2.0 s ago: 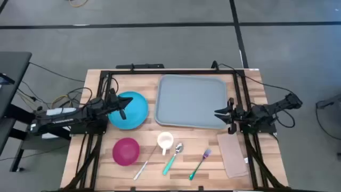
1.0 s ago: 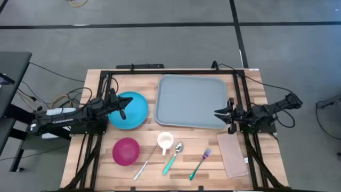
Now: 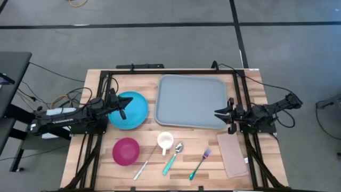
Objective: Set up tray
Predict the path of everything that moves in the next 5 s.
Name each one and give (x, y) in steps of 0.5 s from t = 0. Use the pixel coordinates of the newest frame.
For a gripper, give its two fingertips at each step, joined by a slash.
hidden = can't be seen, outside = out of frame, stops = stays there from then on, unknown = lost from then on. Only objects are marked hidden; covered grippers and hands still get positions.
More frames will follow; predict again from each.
robot's left gripper: (133, 98)/(133, 98) (133, 98)/(133, 98) (133, 98)/(133, 98) (133, 98)/(133, 98) (132, 96)/(132, 96) (133, 98)/(133, 98) (132, 96)/(132, 96) (132, 96)/(132, 96) (132, 96)/(132, 96) (131, 94)/(131, 94) (130, 91)/(130, 91)
robot's right gripper: (214, 115)/(214, 112) (214, 115)/(214, 112) (214, 115)/(214, 112) (214, 115)/(214, 112) (214, 115)/(214, 112) (215, 111)/(215, 108) (218, 106)/(218, 103) (221, 92)/(222, 91) (218, 94)/(219, 93) (214, 104)/(214, 100) (197, 108)/(198, 102)

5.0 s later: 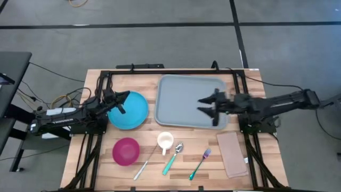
white cup: (165, 141) (165, 141) (165, 141) (165, 141) (166, 141) (171, 136) (181, 125) (202, 97) (212, 89) (216, 83) (218, 83)
robot's right gripper: (197, 108)/(198, 102) (170, 128)/(171, 121) (167, 131)/(168, 125) (167, 132)/(168, 126) (167, 135)/(168, 129) (169, 133)/(169, 131) (185, 120)/(185, 120) (210, 91)/(210, 91) (218, 86)/(218, 85) (222, 79)/(222, 78) (225, 81)/(225, 81)

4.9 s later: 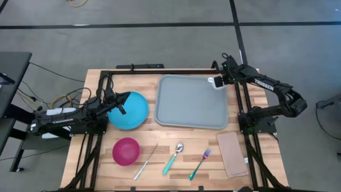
robot's left gripper: (131, 92)/(131, 92) (131, 92)/(131, 92) (131, 92)/(131, 92) (131, 92)/(131, 92) (131, 92)/(131, 92) (131, 92)/(131, 92) (131, 93)/(131, 93) (133, 96)/(133, 96) (130, 92)/(130, 94) (133, 91)/(135, 93) (146, 108)/(148, 110)
robot's right gripper: (225, 80)/(225, 80) (224, 81)/(225, 81) (224, 81)/(225, 81) (221, 82)/(222, 82) (221, 84)/(223, 83) (219, 80)/(222, 79) (217, 73)/(220, 71) (214, 87)/(217, 84) (206, 111)/(207, 107) (201, 116)/(202, 112) (200, 117)/(202, 113)

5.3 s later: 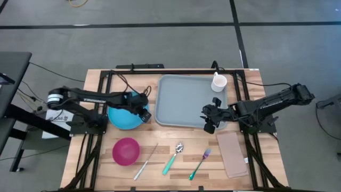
blue plate: (128, 110) (129, 111) (130, 112) (131, 112) (130, 112) (132, 109) (148, 103) (171, 99) (181, 100) (191, 101) (191, 101)
robot's left gripper: (146, 112)/(148, 114) (147, 112)/(149, 114) (148, 115)/(150, 117) (149, 113)/(151, 116) (148, 119)/(150, 121) (147, 119)/(148, 121) (152, 115)/(152, 115) (177, 118)/(177, 118) (189, 119)/(189, 119) (190, 117)/(189, 120) (165, 99)/(165, 99)
robot's right gripper: (200, 117)/(202, 113) (200, 117)/(202, 113) (200, 117)/(202, 113) (200, 117)/(202, 113) (200, 117)/(202, 113) (200, 117)/(202, 113) (200, 117)/(202, 113) (206, 119)/(207, 115) (209, 127)/(210, 123) (210, 129)/(211, 126) (210, 130)/(211, 126)

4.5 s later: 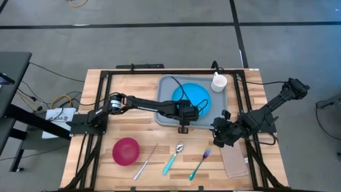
blue plate: (191, 101) (191, 101) (192, 102) (196, 102) (200, 103) stops
magenta bowl: (126, 151) (126, 151) (126, 151) (126, 151) (126, 151) (126, 151) (126, 151) (126, 151) (126, 151) (133, 151) (140, 151)
robot's left gripper: (190, 117)/(189, 120) (165, 99)/(165, 99) (166, 96)/(166, 96) (176, 98)/(176, 98) (182, 107)/(182, 107) (168, 98)/(168, 98) (139, 105)/(139, 105) (129, 129)/(129, 130) (132, 136)/(133, 140) (132, 138)/(133, 142) (139, 138)/(139, 139)

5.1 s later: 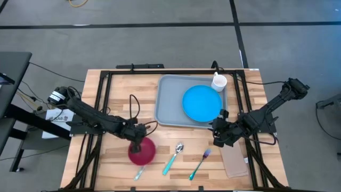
magenta bowl: (142, 151) (161, 133) (181, 115) (198, 101) (204, 103) stops
robot's left gripper: (143, 138)/(143, 139) (165, 107)/(165, 107) (182, 90)/(182, 90) (195, 92)/(195, 92) (198, 91)/(199, 93) (198, 88)/(199, 90) (193, 78)/(194, 80) (164, 75)/(165, 77) (159, 75)/(161, 78) (183, 104)/(182, 107) (185, 120)/(184, 122)
robot's right gripper: (208, 129)/(209, 125) (208, 129)/(209, 125) (208, 129)/(209, 125) (208, 129)/(209, 125) (209, 129)/(210, 125) (209, 129)/(210, 125) (209, 129)/(210, 125) (212, 128)/(213, 125) (217, 134)/(220, 131) (219, 146)/(222, 144) (224, 147)/(227, 145)

